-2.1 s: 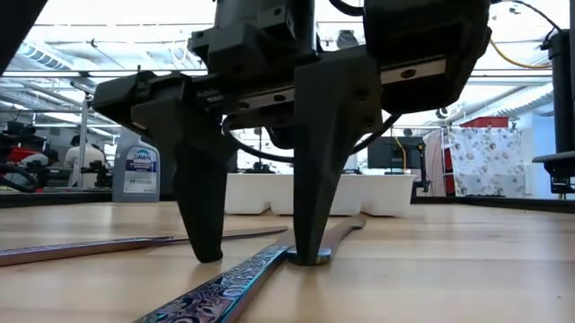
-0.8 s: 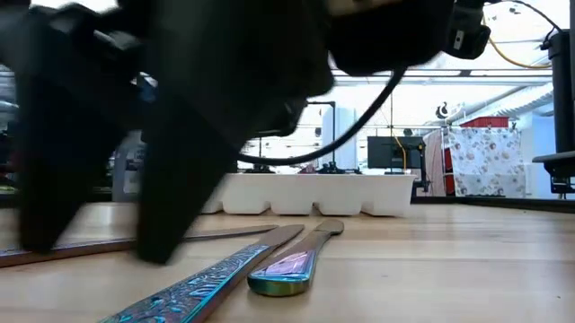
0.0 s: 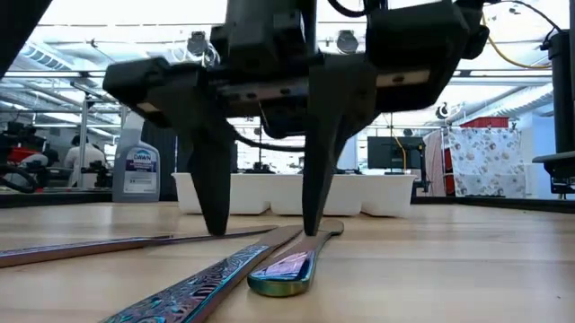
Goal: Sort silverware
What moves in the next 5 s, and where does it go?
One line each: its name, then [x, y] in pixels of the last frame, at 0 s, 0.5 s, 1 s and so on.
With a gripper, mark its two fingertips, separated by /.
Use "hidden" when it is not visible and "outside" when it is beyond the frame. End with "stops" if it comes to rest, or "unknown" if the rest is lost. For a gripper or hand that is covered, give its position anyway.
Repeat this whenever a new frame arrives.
iridescent knife with ornate handle: [214, 278] [124, 268] [126, 265] [126, 265] [133, 269] [140, 274] [143, 273] [144, 273] stops
iridescent knife with smooth handle: [298, 258] [166, 273] [157, 273] [157, 273] [170, 275] [183, 277] [190, 279] [196, 280] [190, 281] [176, 280] [190, 281]
robot's left gripper: [211, 244]/[298, 245] [59, 250]/[143, 269] [57, 220]/[147, 225] [119, 237]/[206, 247] [120, 278]/[192, 294] [130, 283]/[141, 286] [125, 254]/[131, 256] [181, 199]/[188, 199] [126, 240]/[233, 253] [120, 281]/[179, 298] [128, 293]/[129, 294]

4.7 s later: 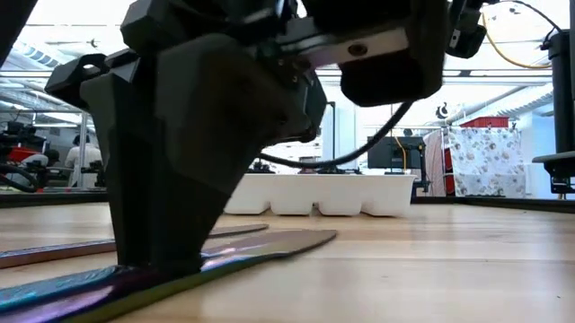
iridescent knife with ornate handle: [144, 275] [151, 272] [153, 265] [150, 267] [148, 269] [146, 271] [146, 271] [147, 271] [152, 273] [157, 275] [163, 276]
iridescent knife with smooth handle: [171, 279] [202, 283] [202, 283] [204, 283] [205, 283] [207, 284] [207, 284] [208, 284] [212, 284] [217, 284] [222, 284]
robot's left gripper: [123, 290]/[143, 297] [124, 286]/[125, 286] [151, 256]/[151, 256] [180, 231]/[180, 231] [197, 229]/[197, 229] [202, 226]/[202, 226] [171, 228]/[310, 212] [149, 254]/[258, 264] [163, 295]/[228, 305] [166, 295]/[169, 296] [176, 271]/[177, 271]
robot's right gripper: outside/[424, 19] outside/[424, 19] outside/[424, 19] outside/[424, 19] outside/[425, 20] [443, 12]/[433, 37] outside/[436, 27] outside/[435, 27] outside/[430, 21] stops

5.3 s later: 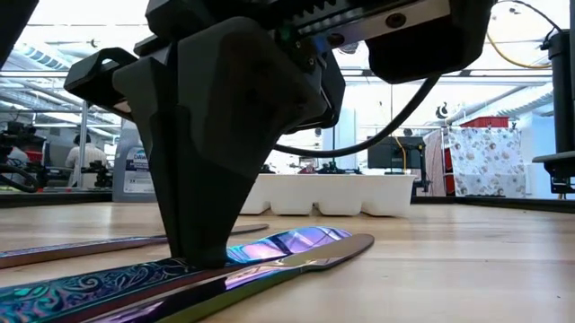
iridescent knife with smooth handle: [228, 284] [236, 284] [268, 288] [280, 289] stops
robot's left gripper: [184, 266]/[185, 266] [193, 254]/[193, 254] [222, 252]/[222, 252] [233, 194]/[233, 194] [237, 197]/[237, 197] outside [231, 1]/outside [178, 172]/[266, 156] [188, 178]/[257, 165] [189, 217]/[259, 211] [185, 235]/[255, 231]
robot's right gripper: outside/[429, 20] outside/[437, 24] [406, 47]/[395, 73] [402, 100]/[391, 123] [396, 92]/[381, 114] [400, 84]/[383, 107] outside outside stops

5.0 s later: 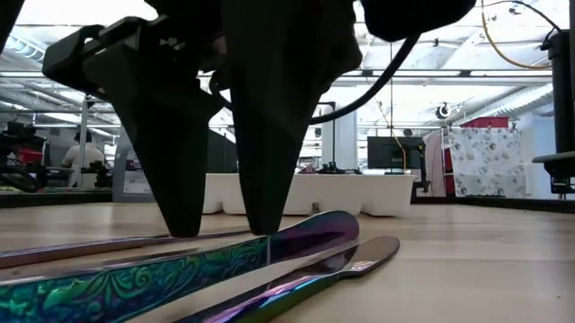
iridescent knife with ornate handle: [171, 274] [162, 280] [250, 289] [219, 281] [158, 269] stops
iridescent knife with smooth handle: [280, 289] [280, 289] [371, 292] [395, 293] stops
robot's left gripper: [185, 235]/[255, 231] [164, 275]/[230, 278] outside [237, 302]/[237, 302] [212, 207]/[213, 207] [223, 201]/[224, 201] [233, 157]/[233, 157] [236, 134]/[237, 134] [266, 124]/[266, 124] [248, 114]/[272, 117] [229, 110]/[262, 119]
robot's right gripper: outside outside outside outside outside outside/[336, 9] outside/[353, 3] outside/[386, 24] [420, 89]/[392, 108] [457, 60]/[449, 68] [573, 39]/[573, 39]

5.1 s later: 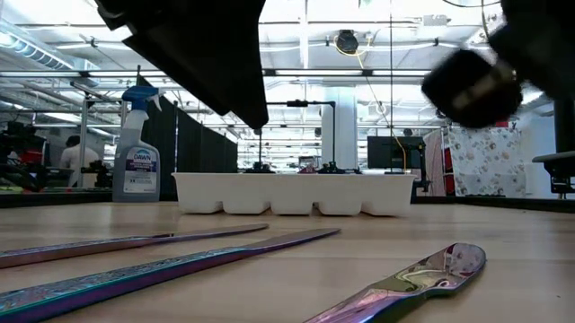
iridescent knife with ornate handle: [157, 271] [157, 271] [157, 271] [157, 271] [157, 271] [157, 271] [157, 271] [157, 271] [155, 270] [148, 269] [145, 269]
iridescent knife with smooth handle: [395, 293] [395, 293] [390, 294] [356, 294] [305, 287] [285, 284] [285, 284] [285, 284] [271, 284] [261, 281] [257, 280]
robot's left gripper: [229, 110]/[261, 120] [230, 112]/[261, 122] [231, 114]/[266, 122] [238, 116]/[273, 124] [228, 116]/[261, 126] [233, 85]/[268, 87] [235, 83]/[271, 85] [234, 81]/[269, 83] [236, 80]/[271, 83] [236, 83]/[270, 89] [246, 66]/[281, 68]
robot's right gripper: outside [472, 208]/[472, 208] [455, 220]/[455, 220] [405, 252]/[405, 252] [315, 218]/[315, 218] [360, 215]/[360, 215] [337, 193]/[337, 193] [341, 217]/[341, 217] [333, 247]/[333, 247] [284, 240]/[284, 240] [287, 201]/[287, 201]

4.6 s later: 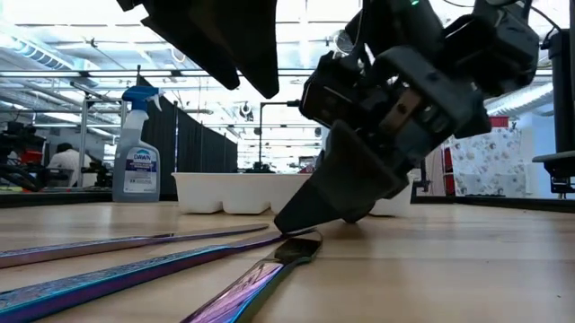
iridescent knife with ornate handle: [146, 269] [144, 269] [142, 268] [123, 267] [117, 266] stops
iridescent knife with smooth handle: [259, 281] [257, 280] [255, 280] [230, 276] [224, 272] [225, 271] [225, 271] [225, 271] [222, 271] [210, 271] [197, 270]
iridescent copper-toned knife: [121, 244] [121, 244] [121, 244] [107, 244] [97, 245] stops
robot's left gripper: [238, 84]/[271, 90] [246, 64]/[281, 66] [245, 64]/[280, 66] [245, 64]/[280, 66] [243, 68]/[279, 69] [240, 69]/[277, 69] [248, 25]/[287, 12] [248, 69]/[295, 56] [300, 101]/[306, 99] [267, 218]/[267, 218] [261, 277]/[261, 277]
robot's right gripper: [279, 237]/[279, 237] [302, 204]/[302, 204] [297, 235]/[297, 235] [272, 231]/[272, 231] [259, 217]/[259, 217] [277, 193]/[277, 193] [318, 195]/[318, 195] outside outside outside outside

